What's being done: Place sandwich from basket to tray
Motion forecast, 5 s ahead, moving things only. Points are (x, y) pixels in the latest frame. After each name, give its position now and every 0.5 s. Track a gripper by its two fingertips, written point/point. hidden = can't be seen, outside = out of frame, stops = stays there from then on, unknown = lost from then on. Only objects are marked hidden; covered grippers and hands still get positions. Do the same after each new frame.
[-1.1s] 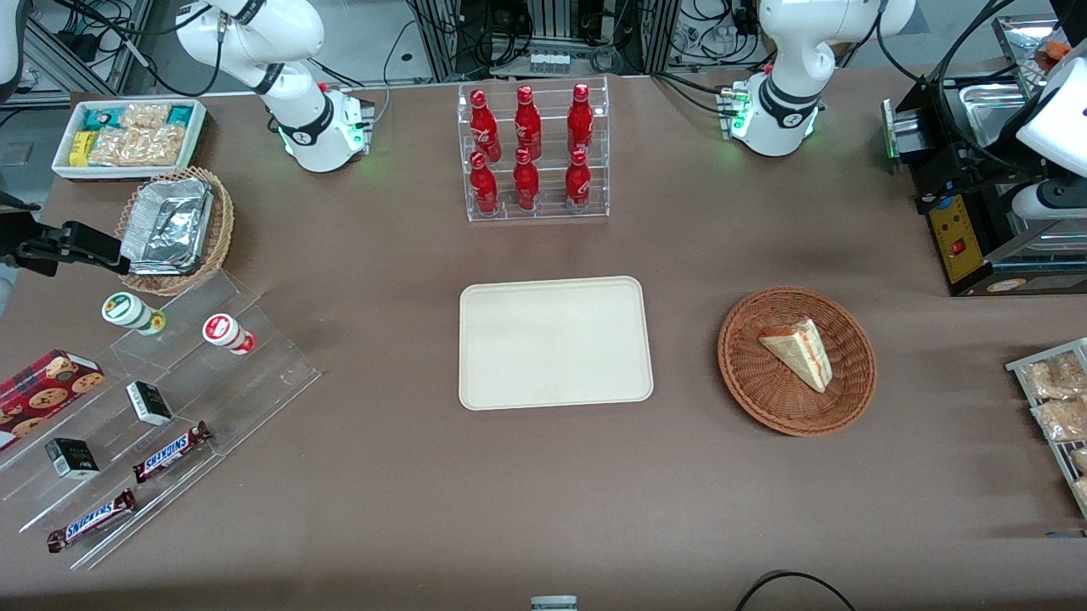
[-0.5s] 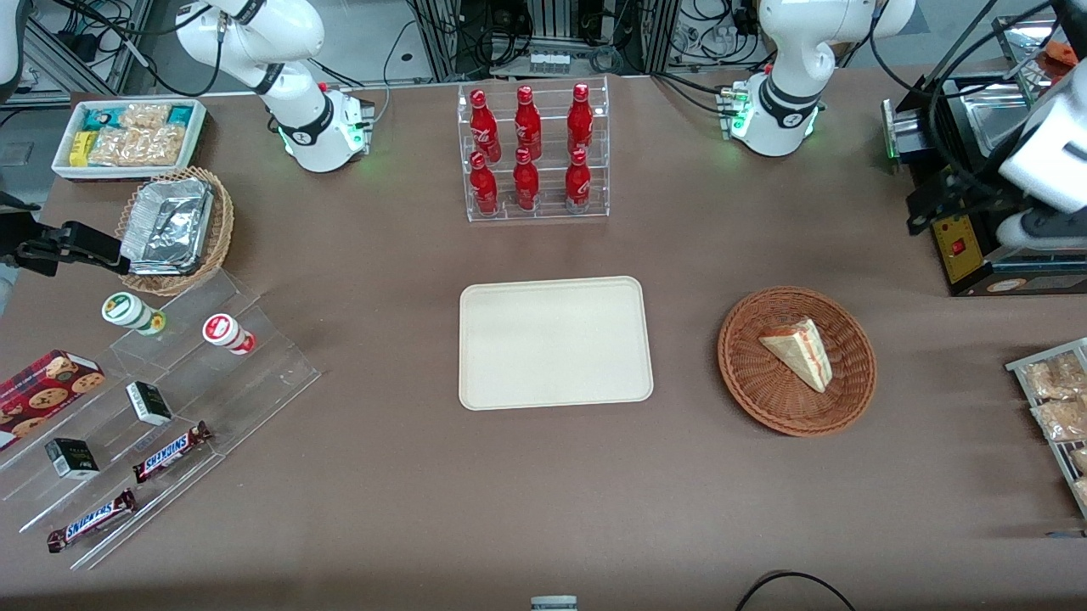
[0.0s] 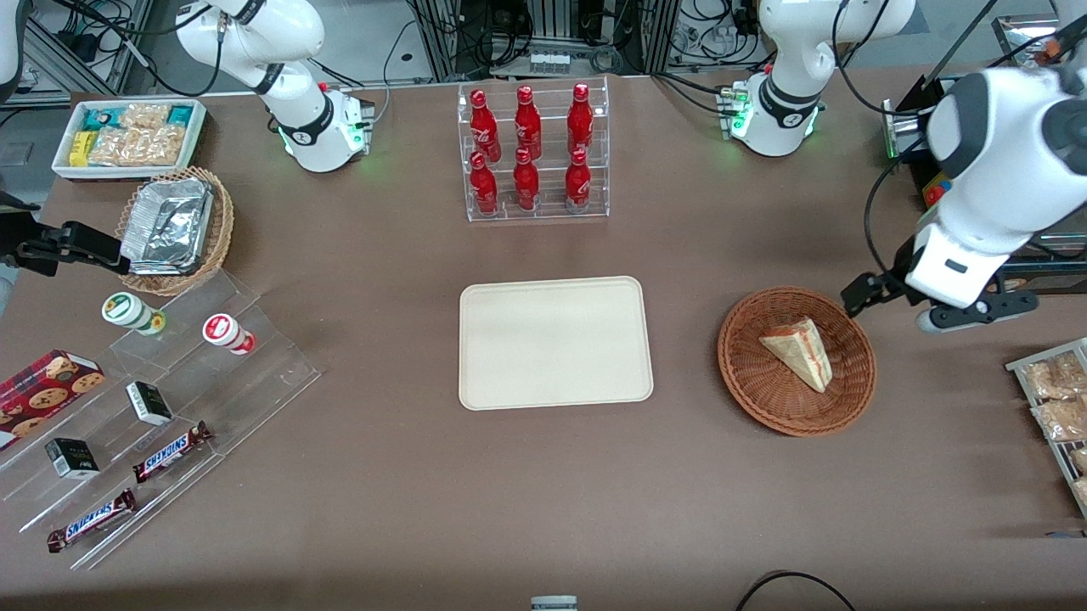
triangular sandwich: (800, 351) (800, 352) (800, 355) (801, 355) (810, 352) (819, 349) (751, 335) (656, 320) (577, 332) (558, 346) (551, 347)
gripper: (851, 312)/(907, 300) (816, 329)/(854, 304) (793, 348)/(823, 321) (781, 349)/(811, 322) (787, 348)/(803, 333) (807, 342)/(813, 337) (796, 299)/(804, 294) (635, 282)/(644, 280) (563, 294)/(571, 294) (560, 319)/(568, 319) (544, 316)/(552, 316)

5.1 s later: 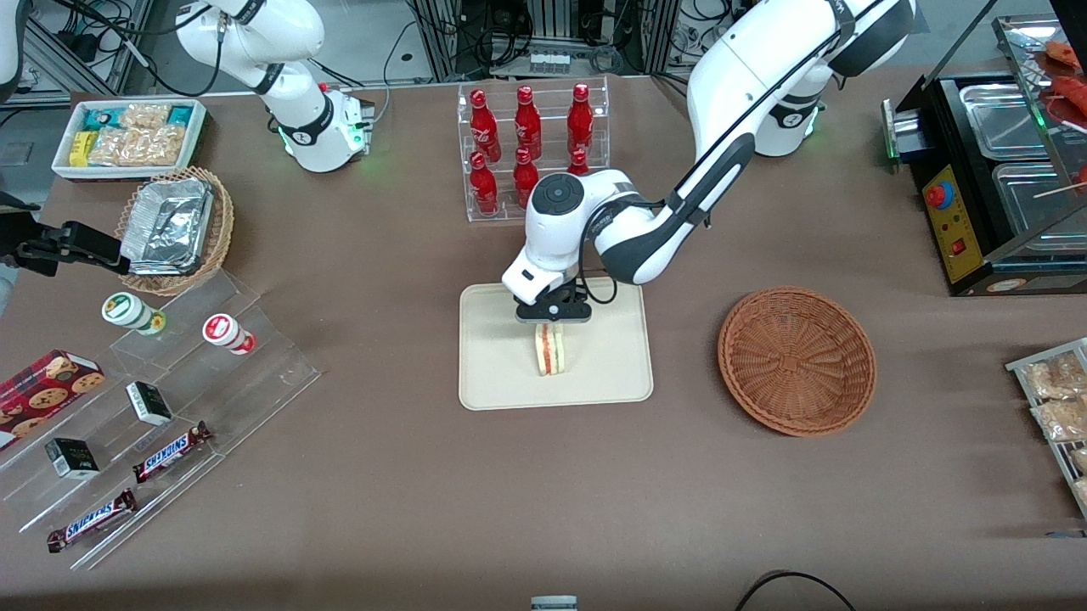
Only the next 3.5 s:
gripper: (543, 316)/(553, 316) (530, 319)/(570, 317) (576, 309)/(630, 292) (692, 296)/(751, 275) (794, 261)/(860, 246) (907, 226)/(979, 220) (930, 227)/(1003, 222) (935, 244)/(1009, 239)

